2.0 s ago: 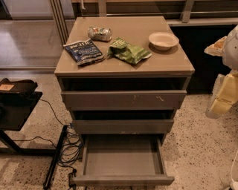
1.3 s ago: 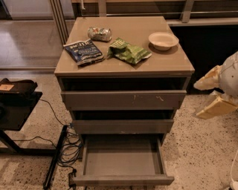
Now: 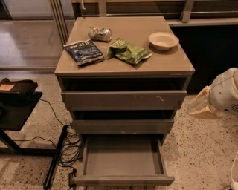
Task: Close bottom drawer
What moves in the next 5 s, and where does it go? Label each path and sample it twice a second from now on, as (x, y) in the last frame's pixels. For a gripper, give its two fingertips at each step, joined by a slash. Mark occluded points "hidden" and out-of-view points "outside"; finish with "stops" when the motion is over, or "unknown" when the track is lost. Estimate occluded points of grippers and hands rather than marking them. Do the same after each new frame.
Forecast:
robot gripper with yellow fingers: (188, 109)/(188, 113) (178, 121)/(179, 125) (172, 133)/(173, 136) (167, 142)/(168, 146) (165, 148)/(165, 152) (163, 153)/(163, 157) (161, 159)/(161, 162) (158, 164)/(158, 167) (157, 167)/(157, 170) (156, 170)/(156, 173) (154, 173)/(154, 176)

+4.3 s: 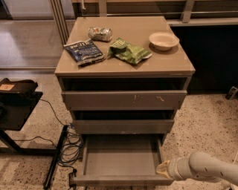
gray cabinet drawer: (123, 161) (123, 161) (123, 161) (123, 161) (123, 161) (123, 161) (123, 161) (123, 161) (123, 153) (123, 145) (123, 141)
robot gripper with yellow fingers: (157, 169)/(157, 171) (155, 172)/(155, 175) (152, 176)/(152, 179) (149, 181)/(149, 183) (147, 183)/(148, 186) (147, 185)/(147, 188) (147, 185)/(147, 188) (147, 182)/(146, 189) (145, 170)/(143, 187) (142, 159)/(140, 180) (141, 157)/(140, 167)

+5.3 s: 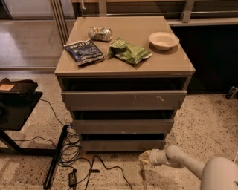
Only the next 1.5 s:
robot gripper with yellow fingers: (139, 156)/(139, 159) (138, 152)/(137, 163) (137, 147)/(136, 166) (136, 144)/(134, 169)

